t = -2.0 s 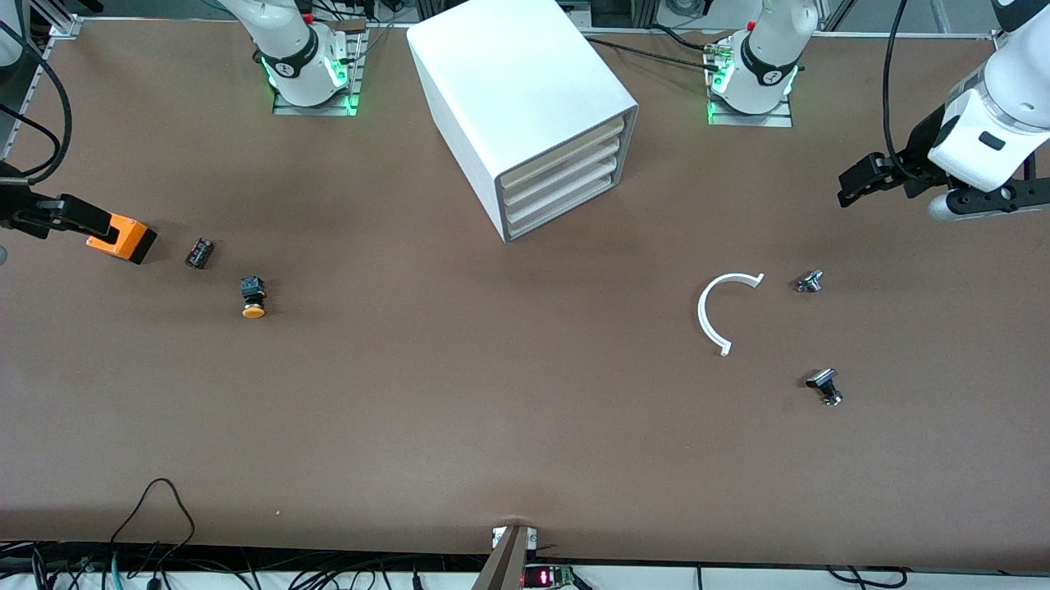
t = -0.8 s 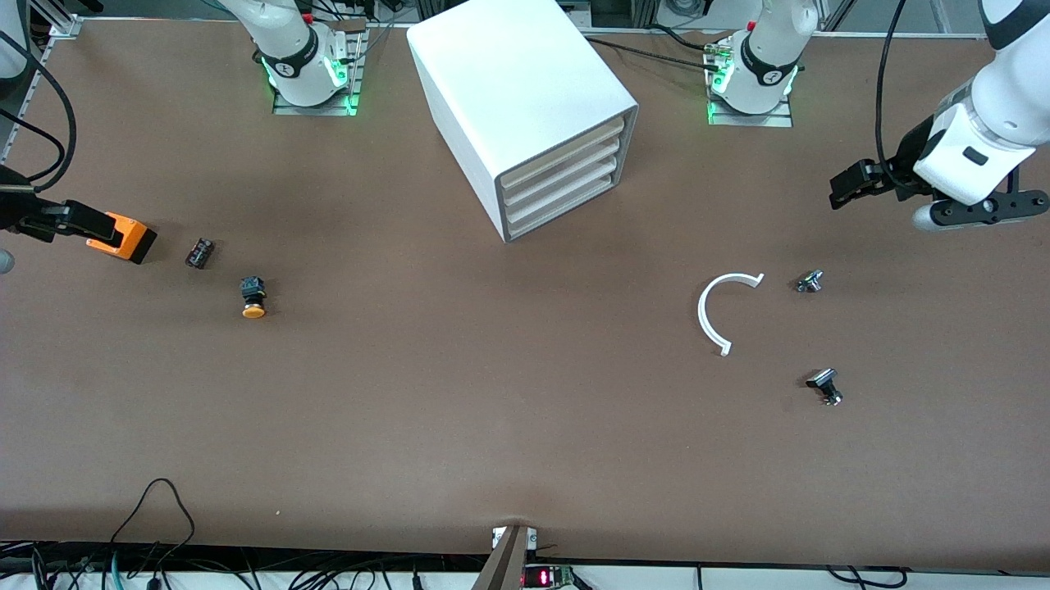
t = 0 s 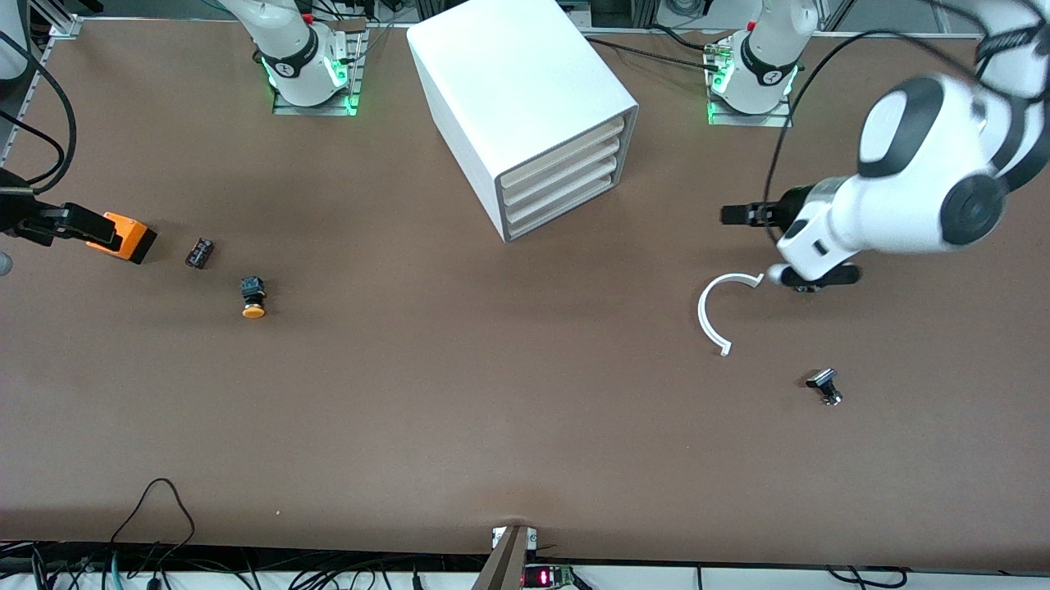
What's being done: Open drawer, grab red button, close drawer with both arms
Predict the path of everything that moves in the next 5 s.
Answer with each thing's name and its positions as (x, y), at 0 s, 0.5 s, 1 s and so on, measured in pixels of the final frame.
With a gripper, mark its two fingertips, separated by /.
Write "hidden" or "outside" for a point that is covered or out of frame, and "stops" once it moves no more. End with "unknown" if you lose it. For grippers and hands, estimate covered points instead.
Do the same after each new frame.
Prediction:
white drawer: (540, 138) (540, 138) (540, 138) (543, 143) (556, 162) (575, 189) (584, 202) stops
red push button: hidden hidden hidden (551, 169) (561, 183) (580, 210) (589, 223) (589, 223) hidden hidden hidden
robot's left gripper: (722, 215)/(770, 214) (624, 187)/(658, 189) (583, 157)/(614, 166) (583, 154)/(596, 159) (622, 203)/(632, 207) (638, 228)/(656, 233) (714, 268)/(751, 279) (848, 228)/(903, 239) (898, 208)/(966, 213) stops
robot's right gripper: (53, 240)/(116, 245) (58, 241)/(121, 246) (77, 248)/(139, 250) (85, 253)/(147, 255) (181, 278)/(241, 269) (290, 298)/(343, 277) (431, 286)/(471, 247) (539, 259)/(553, 210) (577, 253)/(578, 207) (577, 252)/(574, 209) (574, 255)/(571, 213)

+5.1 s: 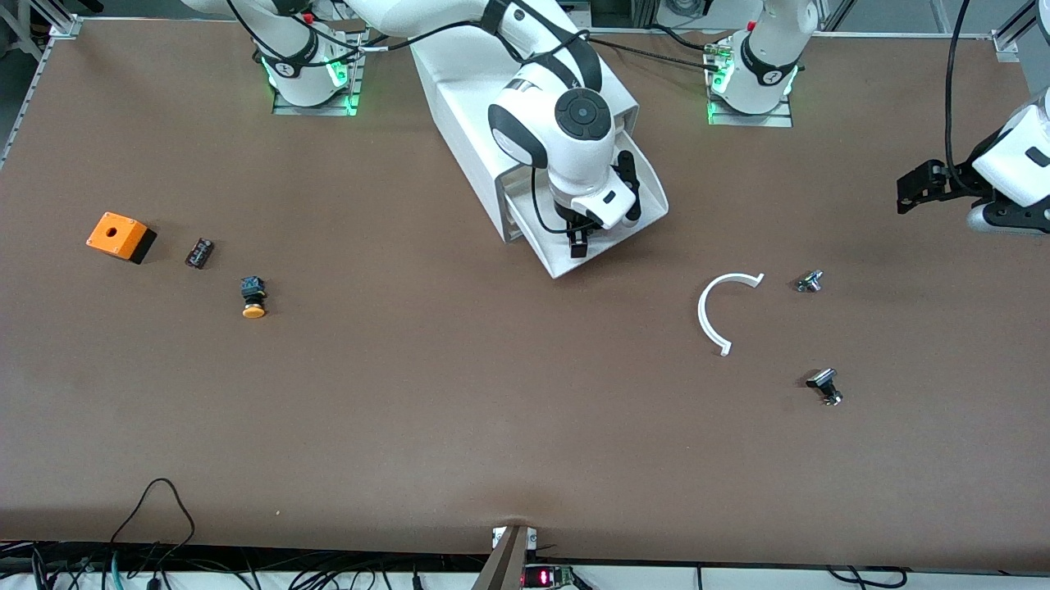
white drawer: (584, 202) (584, 202) (584, 202) (584, 202) (584, 202) (584, 202) (577, 192) (558, 165) (540, 138) stops
red push button: hidden (589, 223) (560, 247) (529, 272) (406, 321) (327, 343) (322, 336) stops
robot's left gripper: (901, 208)/(969, 212) (899, 207)/(967, 211) (898, 205)/(967, 210) (888, 211)/(954, 216) (848, 241)/(906, 247) (714, 284)/(762, 275) (635, 273)/(676, 258) (568, 206)/(607, 191) (558, 189)/(597, 175) (659, 268)/(699, 256) (796, 236)/(847, 235)
robot's right gripper: (575, 253)/(572, 216) (576, 249)/(573, 230) (585, 246)/(584, 227) (507, 284)/(516, 263) (362, 332)/(383, 320) (285, 332)/(306, 327) (307, 320)/(326, 317) (295, 315)/(340, 312) (267, 306)/(318, 304) (225, 283)/(280, 287) (119, 254)/(179, 262)

